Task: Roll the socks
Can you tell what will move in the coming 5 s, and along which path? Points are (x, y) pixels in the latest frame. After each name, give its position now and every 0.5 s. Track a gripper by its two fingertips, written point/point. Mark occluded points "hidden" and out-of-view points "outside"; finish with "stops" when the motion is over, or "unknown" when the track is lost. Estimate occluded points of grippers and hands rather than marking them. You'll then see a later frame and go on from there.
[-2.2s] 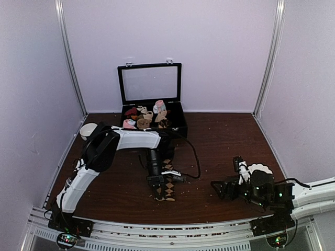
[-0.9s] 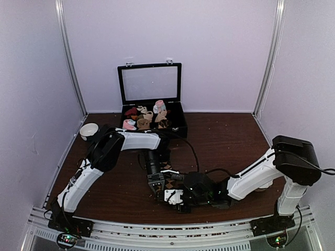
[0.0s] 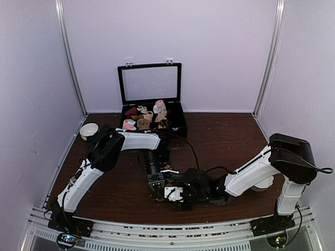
left gripper: (158, 198)/(161, 197) (145, 178)/(153, 181) (132, 163)/(144, 166) (140, 182)/(152, 187) (152, 192)/(161, 197) (159, 191)/(165, 195) (162, 193)/(166, 194) (162, 191)/(165, 192) (159, 193)/(162, 193) stops
right gripper: (161, 193)/(167, 199) (163, 195)/(167, 199) (166, 195)/(168, 198) (167, 193)/(169, 195) (168, 192)/(170, 194) (169, 192)/(171, 194) (176, 191)/(178, 194) (189, 192)/(198, 200) (200, 186)/(211, 199) (195, 190)/(209, 204) (168, 191)/(177, 206)

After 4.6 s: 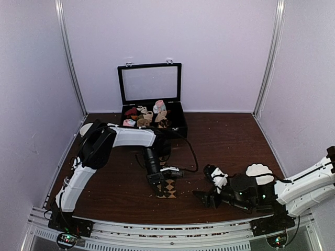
left gripper: (159, 195)/(163, 194) (159, 194)/(163, 194) (158, 194)/(162, 193) (156, 191)/(160, 191) (142, 175)/(152, 179) (131, 177)/(142, 181) (137, 187)/(150, 192) (146, 190)/(158, 196) (149, 191)/(160, 197) (149, 192)/(159, 198) (148, 175)/(159, 178)
right gripper: (192, 192)/(207, 207) (164, 192)/(172, 205) (158, 194)/(165, 202) (159, 193)/(165, 199) (163, 194)/(166, 197) (165, 192)/(167, 195) (166, 188)/(169, 191) (167, 186)/(169, 189) stops

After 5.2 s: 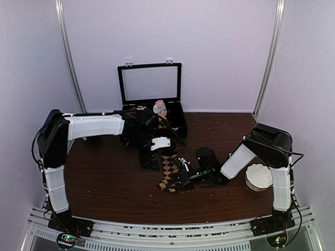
left gripper: (147, 168)/(159, 170) (151, 188)/(163, 193) (152, 188)/(163, 193) (151, 192)/(162, 197) (151, 193)/(162, 198) (150, 192)/(161, 197) (147, 190)/(159, 194) (145, 187)/(158, 190) (149, 190)/(161, 193) (152, 191)/(163, 194) (155, 190)/(166, 193)

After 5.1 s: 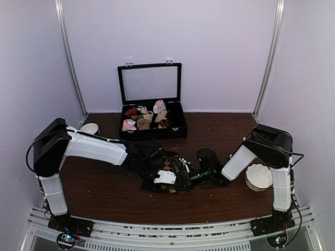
left gripper: (155, 190)/(166, 193) (158, 190)/(167, 193) (160, 191)/(167, 193) (162, 191)/(167, 193) (163, 189)/(167, 191) (163, 188)/(167, 189) (163, 188)/(167, 188) (164, 193)/(168, 193) (162, 194)/(166, 193) (161, 194)/(165, 193) (157, 188)/(162, 189)
right gripper: (167, 187)/(170, 189) (168, 187)/(170, 189) (168, 187)/(170, 189) (168, 187)/(170, 189) (174, 187)/(177, 190) (182, 187)/(187, 192) (199, 182)/(209, 194) (194, 202)/(208, 215) (167, 199)/(177, 210) (159, 195)/(166, 203) (161, 191)/(167, 198)

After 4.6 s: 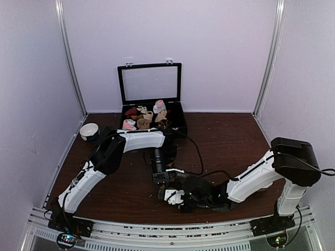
brown argyle sock: (170, 177) (167, 178) (167, 178) (168, 178) (169, 178) (170, 178) (168, 179) (165, 179) (165, 179) (164, 179) (162, 180)
left gripper: (161, 193)/(165, 193) (156, 186)/(161, 188) (149, 189)/(159, 194) (152, 190)/(160, 194) (158, 190)/(163, 192) (163, 191)/(167, 192) (160, 191)/(164, 191) (159, 190)/(162, 189) (158, 190)/(161, 189) (158, 190)/(161, 189) (151, 188)/(157, 189)
right gripper: (159, 194)/(165, 201) (162, 190)/(168, 197) (167, 193)/(170, 197) (168, 193)/(171, 196) (170, 191)/(172, 194) (177, 189)/(182, 193) (188, 197)/(201, 205) (189, 188)/(201, 202) (175, 188)/(184, 199) (160, 187)/(167, 195) (156, 190)/(162, 196)

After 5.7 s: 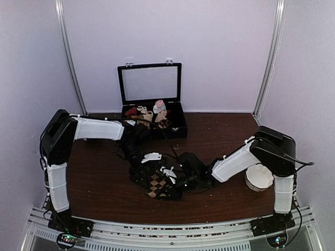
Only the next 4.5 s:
left gripper: (139, 184)/(149, 189) (138, 182)/(149, 187) (136, 184)/(149, 188) (144, 193)/(155, 197) (151, 189)/(158, 191) (155, 187)/(159, 187) stops
right gripper: (157, 197)/(160, 199) (160, 195)/(162, 198) (160, 194)/(163, 197) (162, 193)/(165, 196) (165, 191)/(170, 194) (172, 190)/(181, 194) (183, 186)/(194, 195) (171, 184)/(181, 193) (159, 183)/(168, 191) (152, 181)/(160, 190)

